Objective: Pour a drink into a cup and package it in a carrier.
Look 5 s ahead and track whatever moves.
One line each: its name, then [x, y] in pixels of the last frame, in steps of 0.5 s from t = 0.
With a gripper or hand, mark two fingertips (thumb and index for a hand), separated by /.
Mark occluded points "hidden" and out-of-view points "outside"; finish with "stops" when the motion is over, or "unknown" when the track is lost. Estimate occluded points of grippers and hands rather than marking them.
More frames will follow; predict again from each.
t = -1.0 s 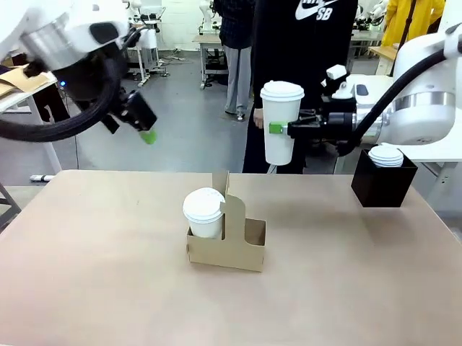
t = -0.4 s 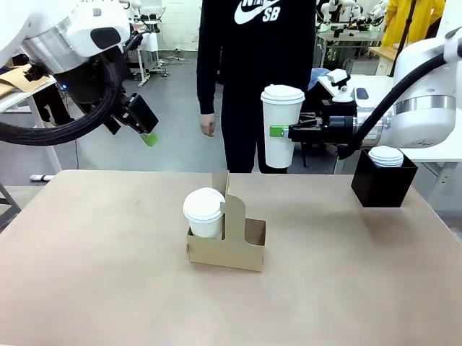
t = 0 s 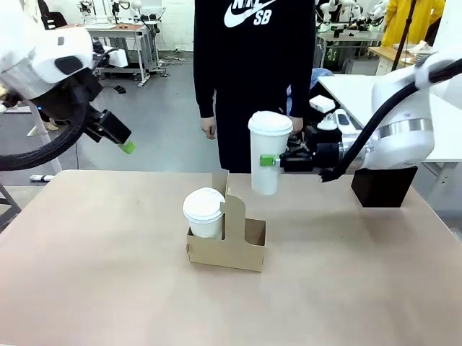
white lidded paper cup: [268, 152] [256, 177] [253, 187] [254, 198] [256, 208] [263, 213] [266, 222] [266, 229] stops
white lidded paper cup: [206, 222] [206, 222] [206, 222] [206, 222] [206, 224] [213, 223] [216, 223] stops
brown cardboard cup carrier: [226, 230] [226, 230] [226, 230] [226, 230] [226, 232] [232, 231] [237, 231] stops
hand on the left: [213, 136]/[212, 138] [214, 148]/[213, 152] [208, 158]/[206, 162] [195, 171]/[191, 175] [196, 171]/[192, 174] [204, 171]/[200, 174] [207, 171]/[204, 174] [206, 170]/[202, 174] [206, 171]/[202, 174] [208, 171]/[204, 175] [214, 167]/[208, 172]
hand on the right: [292, 133]/[294, 136] [292, 147]/[295, 151] [290, 153]/[293, 156] [276, 161]/[281, 164] [279, 171]/[284, 173] [282, 172]/[287, 174] [285, 172]/[291, 174] [281, 172]/[287, 174] [281, 172]/[288, 173] stops
robot's left gripper: [133, 152]/[104, 140] [117, 150]/[93, 135] stops
robot's right gripper: [255, 149]/[260, 160] [240, 176]/[249, 189] [236, 183]/[247, 197] [237, 195]/[249, 209] [238, 207]/[252, 222] [244, 212]/[259, 230] [246, 221]/[261, 239] [248, 221]/[266, 243] [261, 211]/[277, 231] [288, 211]/[299, 229] [357, 179]/[346, 192]

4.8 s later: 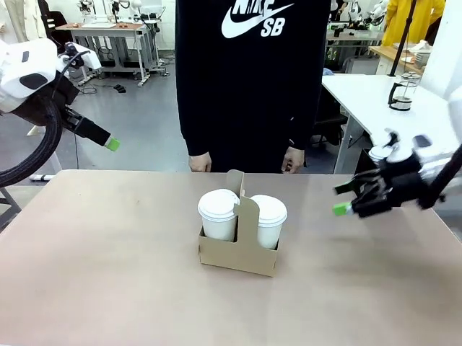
white lidded paper cup: [267, 230] [267, 230] [267, 230] [267, 230] [264, 209] [302, 143] hidden hidden hidden hidden hidden
white lidded paper cup: [219, 223] [219, 223] [219, 223] [219, 223] [221, 200] [288, 146] [350, 116] [387, 103] [401, 99] [404, 99] [406, 99]
brown cardboard cup carrier: [240, 231] [240, 231] [240, 231] [240, 231] [238, 210] [295, 148] [346, 117] [391, 106] [410, 103] stops
hand on the left: [209, 171]/[204, 174] [222, 161]/[213, 169] [236, 151]/[223, 164] [249, 168]/[231, 180] [260, 171]/[247, 176] [311, 107]/[305, 112] [362, 82]/[357, 87] [411, 75]/[408, 79] outside outside outside
hand on the right: [283, 170]/[290, 173] [285, 170]/[292, 173] [287, 171]/[294, 172] [291, 168]/[294, 170] [291, 156]/[292, 159] outside outside outside outside outside [339, 140]/[334, 145]
robot's right gripper: [329, 196]/[329, 214] [369, 184]/[353, 193] stops

